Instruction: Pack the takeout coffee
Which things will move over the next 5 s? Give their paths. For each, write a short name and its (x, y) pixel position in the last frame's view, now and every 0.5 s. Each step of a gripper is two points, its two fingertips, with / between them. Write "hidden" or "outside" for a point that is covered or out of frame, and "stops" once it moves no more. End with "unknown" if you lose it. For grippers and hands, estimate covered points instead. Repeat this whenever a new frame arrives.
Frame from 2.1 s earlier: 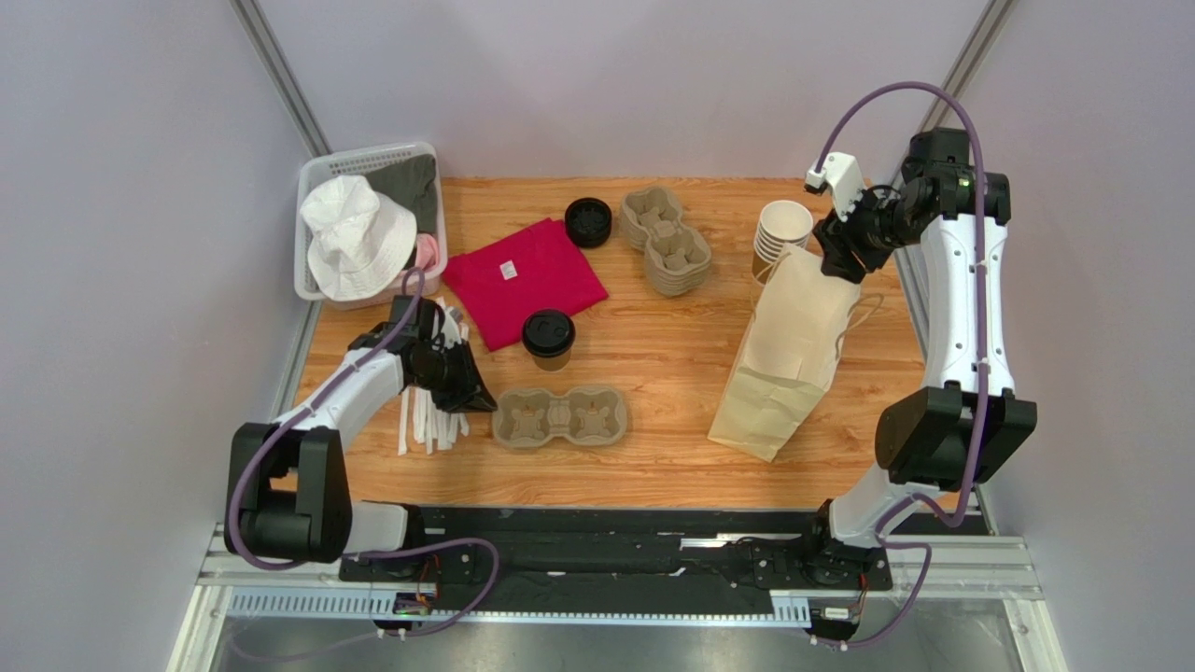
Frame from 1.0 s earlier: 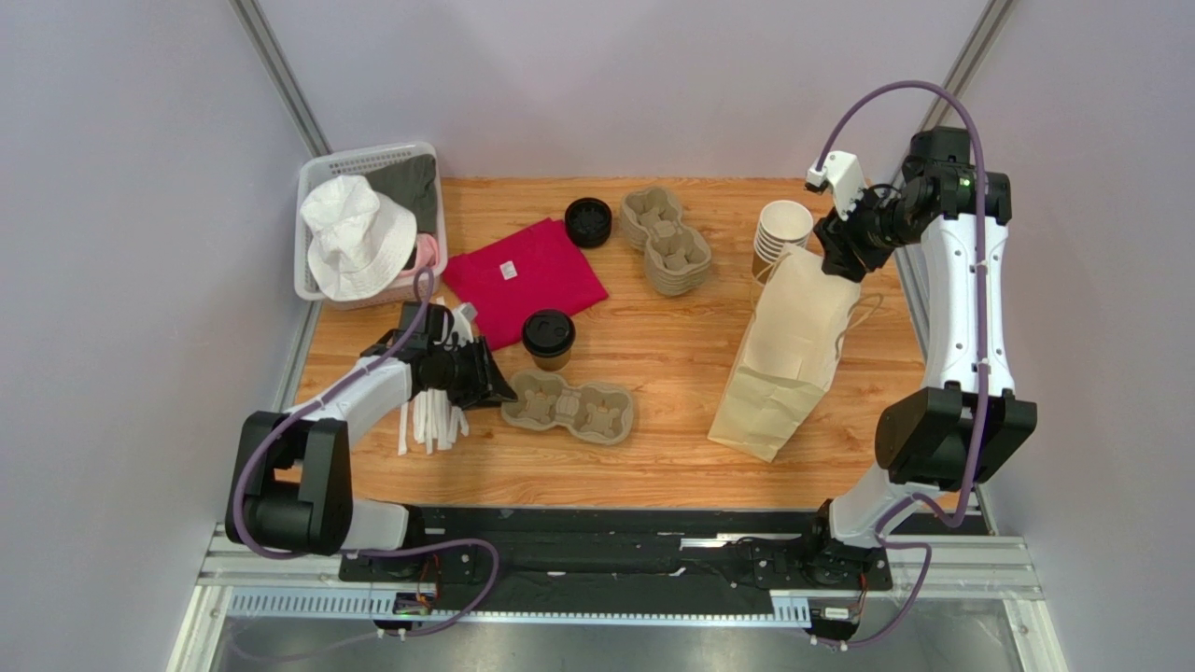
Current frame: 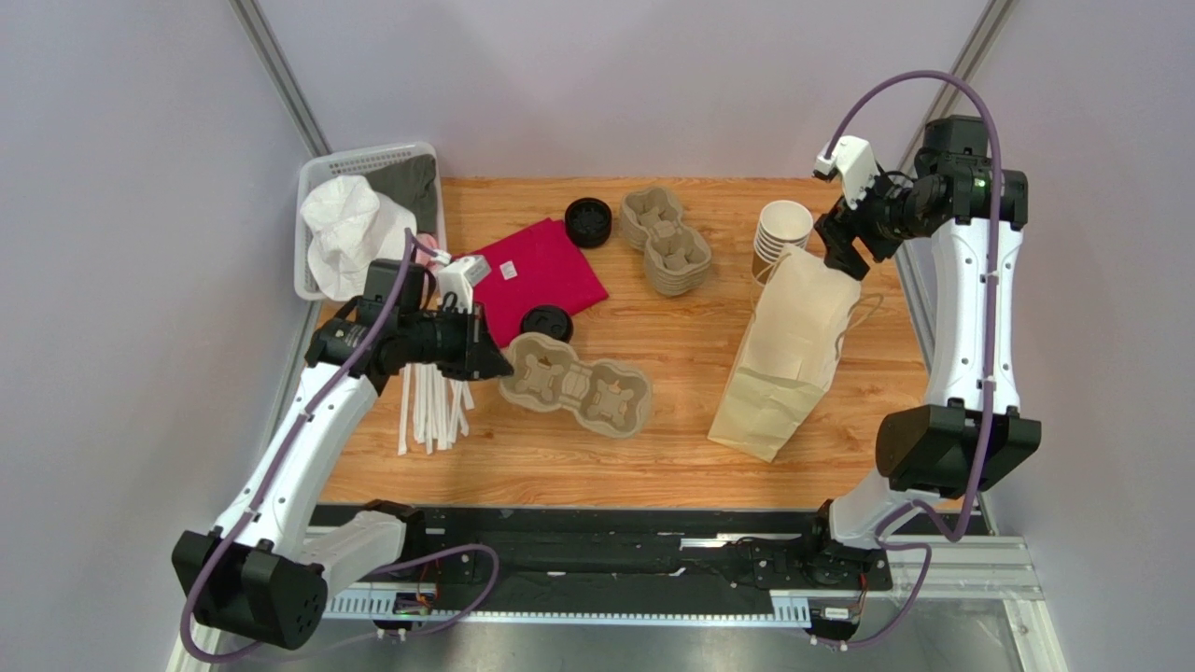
cardboard two-cup carrier: (575, 385) (551, 367) (573, 436) (598, 456) (599, 457) (599, 457) (599, 458) (598, 461) (597, 441) (599, 358) (657, 271)
brown paper bag: (786, 355) (786, 355) (786, 355) (786, 355) (786, 355) (786, 355) (786, 355) (786, 355) (786, 355) (781, 331) (724, 316)
robot's left gripper: (511, 370)/(511, 370) (479, 304)/(479, 304) (553, 376)/(553, 376) (604, 392)/(604, 395) (602, 372)/(601, 386) (611, 378)/(611, 393) (605, 398)/(605, 408) (605, 404)/(605, 404) (593, 375)/(593, 375) (571, 291)/(571, 291) (604, 205)/(604, 205)
robot's right gripper: (829, 263)/(857, 227) (829, 265)/(854, 232) (819, 271)/(842, 239) (815, 269)/(838, 238) (813, 269)/(836, 239) (819, 266)/(843, 236) (819, 268)/(847, 233) (820, 266)/(849, 229) (822, 263)/(849, 230) (822, 246)/(822, 246) (758, 261)/(758, 261)

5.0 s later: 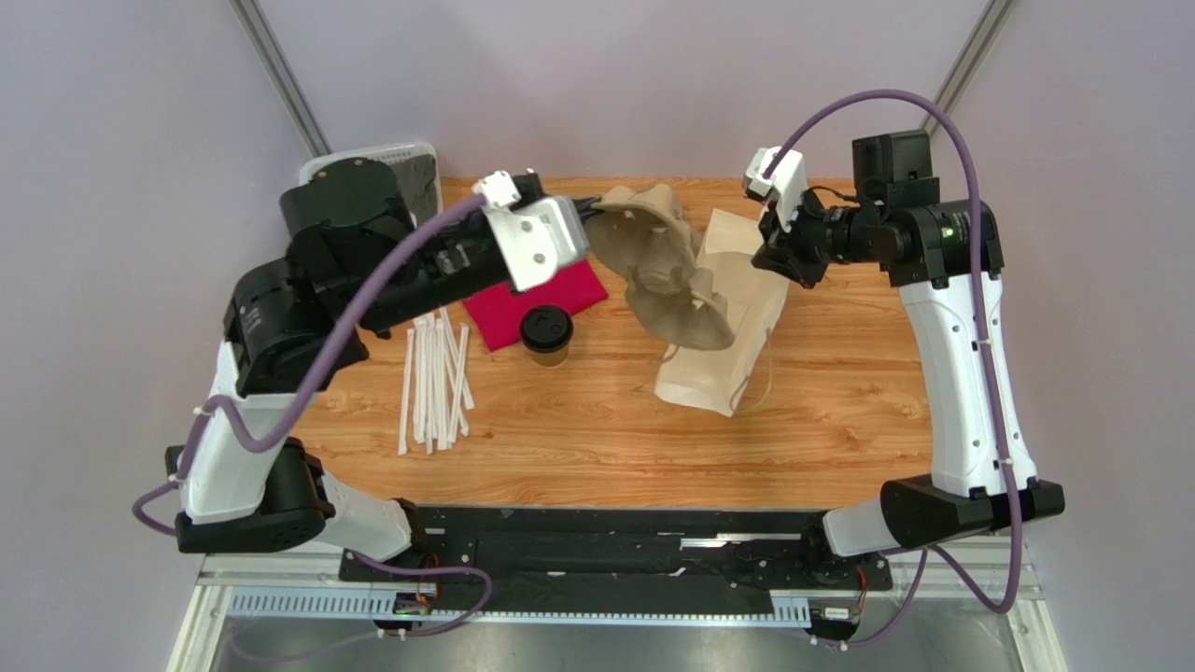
cardboard two-cup carrier: (659, 269) (707, 268) (709, 293) (704, 307) (687, 343) (670, 372) (664, 395) (663, 399) (663, 398) (658, 408) (653, 415)
brown paper bag: (723, 315) (706, 341) (693, 350) (684, 366) (670, 364) (670, 350) (673, 388) (676, 394) (677, 384) (667, 386) (662, 386)
robot's left gripper: (604, 205)/(604, 205) (678, 224)/(678, 224) (688, 259)/(688, 259) (687, 263)/(687, 263) (667, 325)/(667, 325) (663, 332)/(663, 332) (653, 347)/(653, 347) (653, 352)/(653, 352) (657, 351)/(657, 351) (662, 340)/(662, 340) (652, 359)/(652, 359)
robot's right gripper: (758, 261)/(758, 261) (744, 273)/(744, 273) (721, 299)/(721, 299) (708, 303)/(708, 303) (698, 312)/(698, 312) (695, 287)/(695, 287) (699, 287)/(715, 254) (717, 326)/(738, 288) (725, 316)/(725, 316) (692, 312)/(692, 312) (690, 313)/(690, 313)

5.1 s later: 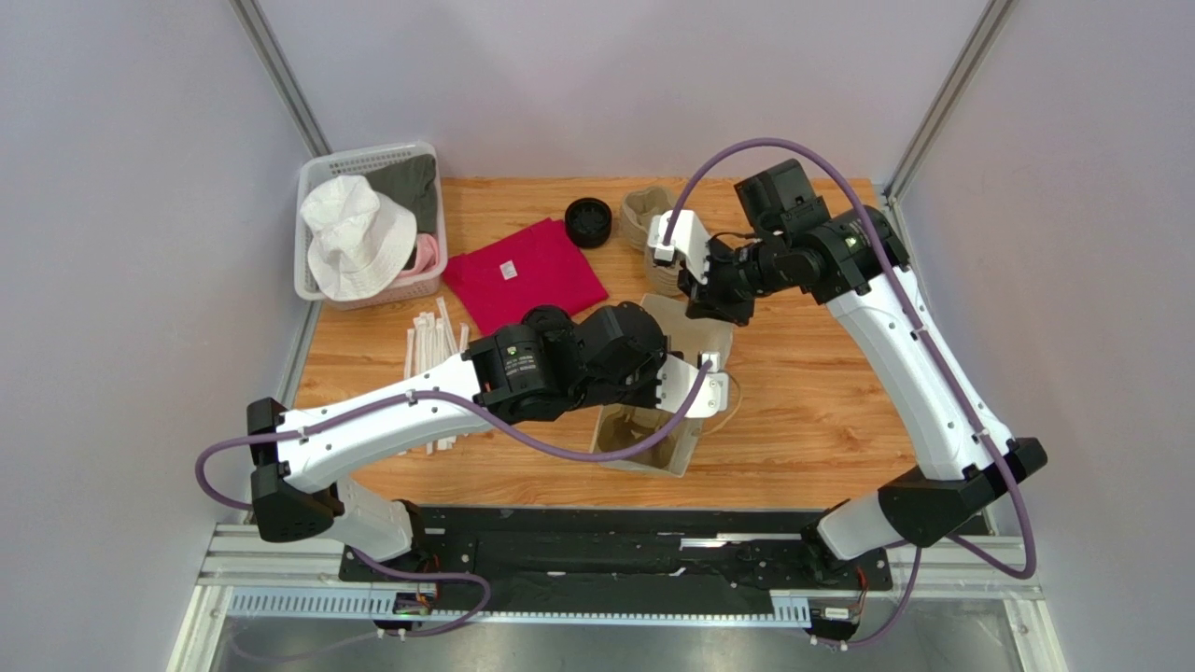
cardboard two-cup carrier: (652, 416) (639, 418) (639, 425) (631, 425) (622, 417) (652, 436) (664, 436) (672, 437) (679, 444) (687, 444) (691, 440)
brown paper bag: (661, 386) (648, 396) (644, 403) (638, 403) (626, 398) (650, 415) (669, 421) (687, 427) (694, 434) stops
robot's left gripper: (651, 362)/(651, 362) (643, 370)/(643, 370) (640, 376)/(640, 376) (641, 364)/(643, 386) (645, 348)/(649, 386) (658, 340)/(664, 387) (637, 333)/(647, 386) (532, 206)/(576, 262) (518, 291)/(557, 324) (528, 298)/(563, 330) (532, 294)/(564, 327)
robot's right gripper: (689, 314)/(689, 314) (677, 325)/(677, 325) (675, 327)/(675, 327) (674, 327)/(674, 327) (674, 329)/(674, 329) (691, 340)/(691, 340) (709, 347)/(709, 347) (724, 363)/(724, 363) stops

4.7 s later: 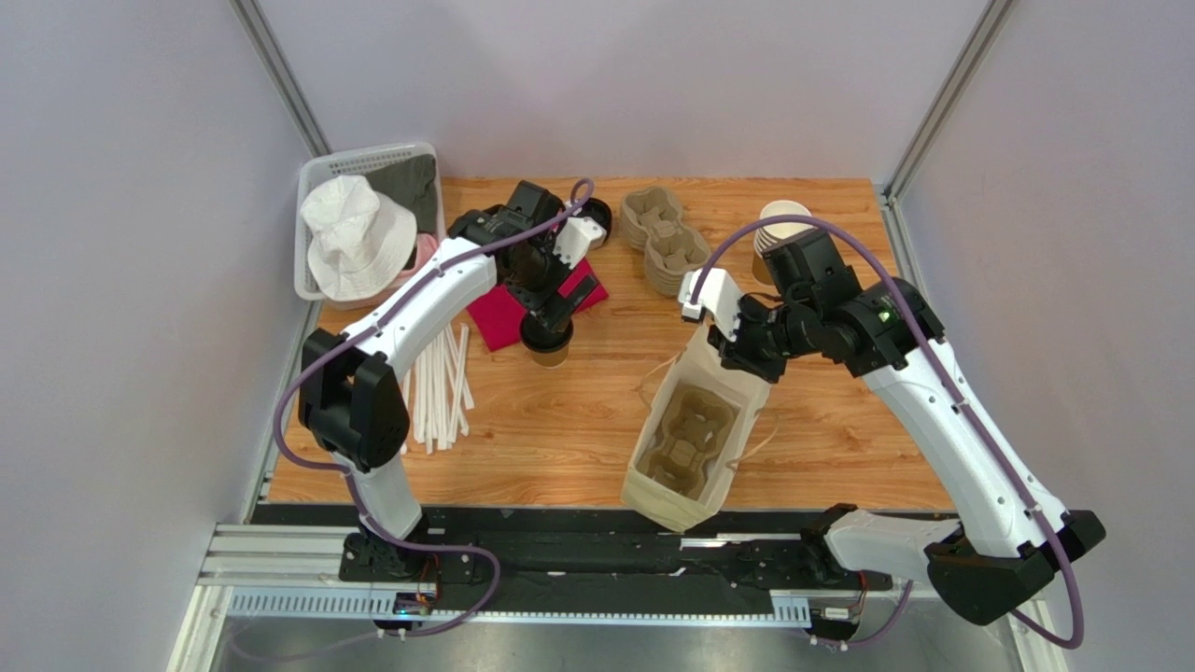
coffee cup with black lid: (547, 338) (547, 338) (547, 338) (547, 338) (547, 338) (545, 339) (555, 291) (571, 284) (611, 327) (651, 335) (674, 351)
brown paper bag: (698, 431) (700, 429) (699, 428) (698, 426) (698, 426) (697, 426) (693, 422) (695, 415) (693, 411) stops
robot's left gripper: (528, 294)/(563, 326) (535, 301)/(564, 335) (541, 303)/(560, 342) (543, 304)/(558, 341) (541, 307)/(557, 343) (542, 309)/(555, 341) (539, 267)/(556, 302) (546, 241)/(557, 298) (594, 283)/(588, 353) (642, 315)/(628, 383) (660, 302)/(648, 372)
robot's right gripper: (724, 365)/(724, 365) (725, 363)/(725, 363) (726, 361)/(726, 360) (727, 357)/(727, 357) (729, 356)/(729, 356) (730, 355)/(730, 355) (726, 347)/(726, 347) (721, 333)/(721, 333) (713, 330)/(713, 330) stops

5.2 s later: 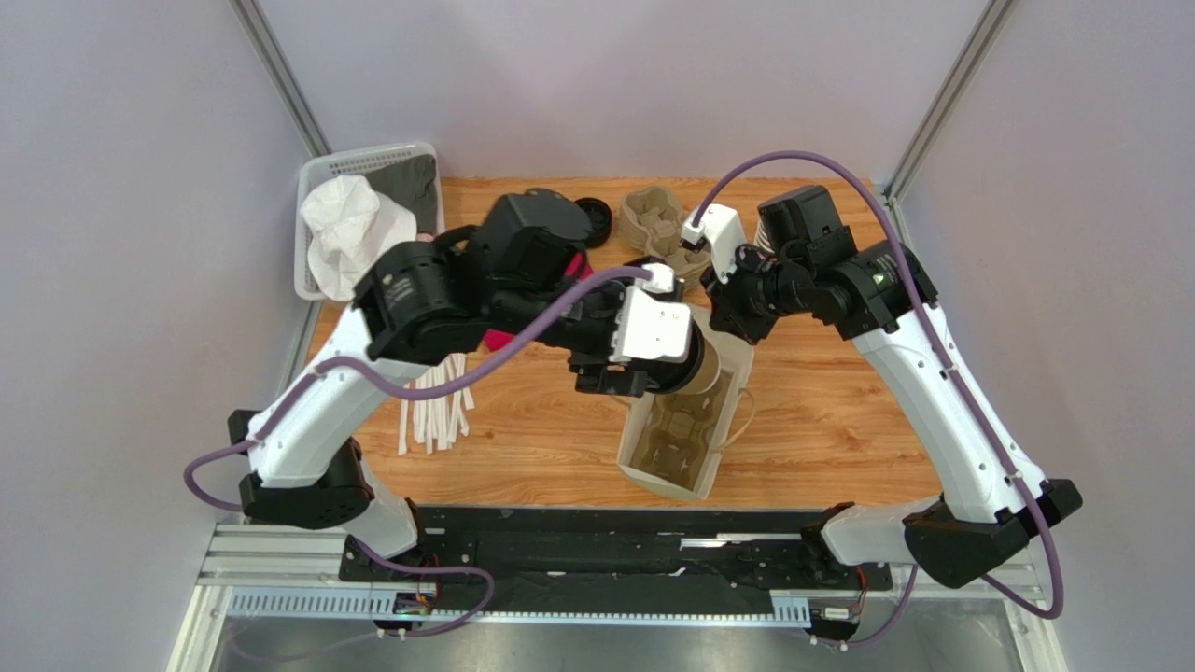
cardboard two-cup carrier: (678, 427) (666, 433) (649, 431) (628, 444) (629, 444) (632, 436) (644, 432) (645, 426) (641, 414) stops
brown paper bag: (685, 405) (666, 416) (647, 426) (626, 441) (635, 442) (639, 438) (647, 427) (644, 419) (635, 408) (624, 426) (619, 419)
robot's left gripper: (670, 320)/(659, 384) (680, 355)/(673, 409) (676, 379)/(666, 430) (661, 404)/(646, 453) (661, 410)/(642, 459) (641, 401)/(625, 449) (635, 404)/(619, 452) (633, 403)/(616, 451) (612, 399)/(600, 446) (604, 386)/(595, 433) (599, 381)/(590, 426)
robot's right gripper: (713, 325)/(713, 325) (710, 343)/(710, 343) (713, 363)/(714, 362) (705, 385)/(726, 342) (674, 349)/(685, 309) (689, 357)/(689, 357) (683, 370)/(693, 328) (661, 368)/(661, 367) (679, 358)/(679, 357) (665, 387)/(665, 386) (659, 382)/(659, 382)

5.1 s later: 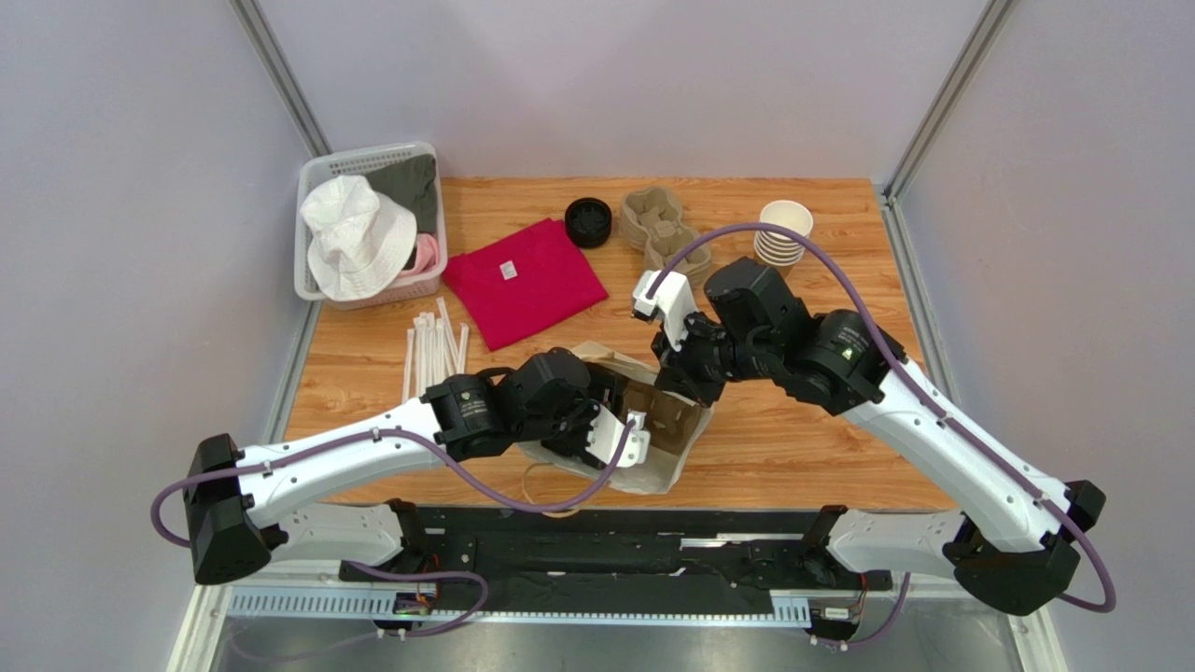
brown paper bag: (618, 418) (611, 414) (609, 415) (607, 416) (610, 418) (624, 412) (631, 409) (633, 398) (630, 399) stops
robot's right gripper: (658, 383)/(658, 383) (647, 373)/(648, 372) (646, 377)/(646, 377) (646, 378)/(646, 378) (645, 376)/(645, 376) (653, 359)/(653, 359) (656, 355)/(657, 355) (661, 348)/(661, 347) (664, 360)/(664, 359) (656, 355)/(662, 342) (668, 369)/(668, 367)

